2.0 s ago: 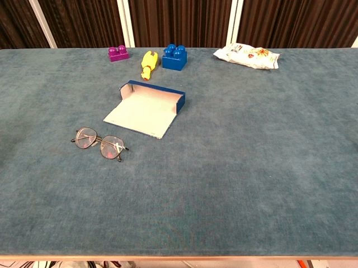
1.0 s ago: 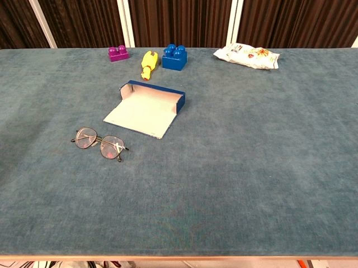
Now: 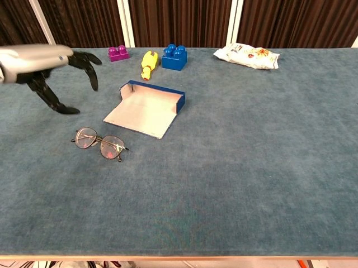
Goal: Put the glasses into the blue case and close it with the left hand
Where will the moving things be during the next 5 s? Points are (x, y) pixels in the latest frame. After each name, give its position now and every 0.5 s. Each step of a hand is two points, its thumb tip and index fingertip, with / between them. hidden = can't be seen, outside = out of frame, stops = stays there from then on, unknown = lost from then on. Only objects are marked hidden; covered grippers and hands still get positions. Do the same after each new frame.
wire-frame glasses: (100, 143) (100, 143) (100, 143) (100, 143) (100, 143) (102, 142) (102, 141) (104, 135) (110, 122) (130, 105) (144, 94)
left five-fingered robot hand: (79, 112)/(96, 90) (96, 135)/(108, 121) (94, 138)/(103, 128) (97, 139)/(104, 132) (101, 139)/(105, 135) (103, 138)/(105, 135) (101, 137)/(103, 135) (102, 131)/(104, 129) (107, 118)/(110, 115) (129, 101)/(131, 98) (143, 90)/(145, 87)

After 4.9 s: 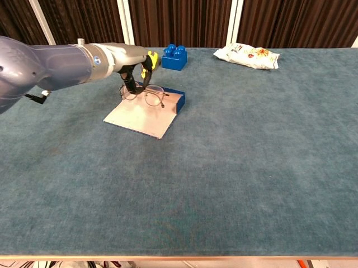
wire-frame glasses: (143, 94) (148, 98) (147, 100) (148, 102) (150, 104) (150, 104) (150, 104) (150, 104) (150, 104) (151, 104) (154, 101)
left five-fingered robot hand: (142, 89)/(144, 87) (147, 95)/(149, 92) (146, 98)/(148, 95) (145, 102)/(151, 96) (141, 101)/(153, 88) (136, 106)/(150, 83) (131, 124)/(147, 93) (135, 127)/(149, 99) (137, 130)/(152, 102) (138, 130)/(153, 103) (141, 126)/(155, 100)

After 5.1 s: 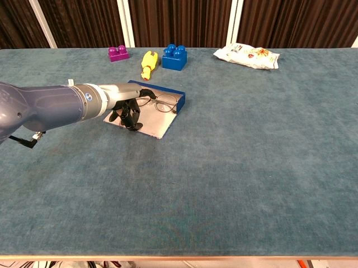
wire-frame glasses: (154, 100) (156, 98) (157, 98) (158, 98) (158, 98) (158, 98) (158, 98) (158, 97) (159, 96) (164, 92) (165, 91)
blue glasses case: (146, 108) (146, 108) (146, 108) (147, 108) (147, 108) (147, 108) (147, 108) (148, 107) (150, 106) (159, 97) (161, 95)
left five-fingered robot hand: (142, 125)/(156, 99) (144, 123)/(157, 98) (147, 120)/(159, 97) (140, 123)/(156, 94) (115, 126)/(130, 89) (114, 132)/(134, 95) (124, 131)/(145, 98) (129, 130)/(149, 103) (131, 129)/(150, 100) (140, 108)/(152, 91) (144, 102)/(147, 95)

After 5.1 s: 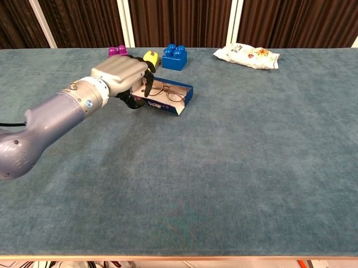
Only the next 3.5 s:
wire-frame glasses: (165, 91) (165, 91) (163, 91) (148, 100) (142, 102) (144, 103) hidden hidden
blue glasses case: (161, 95) (160, 95) (159, 95) (142, 100) (139, 100) (143, 99) (146, 99) (147, 100)
left five-fingered robot hand: (144, 102)/(146, 96) (138, 101)/(139, 96) (135, 101)/(137, 97) (115, 97)/(116, 94) (116, 89)/(118, 85) (128, 81)/(131, 77) (137, 82)/(140, 76) (140, 86)/(144, 74)

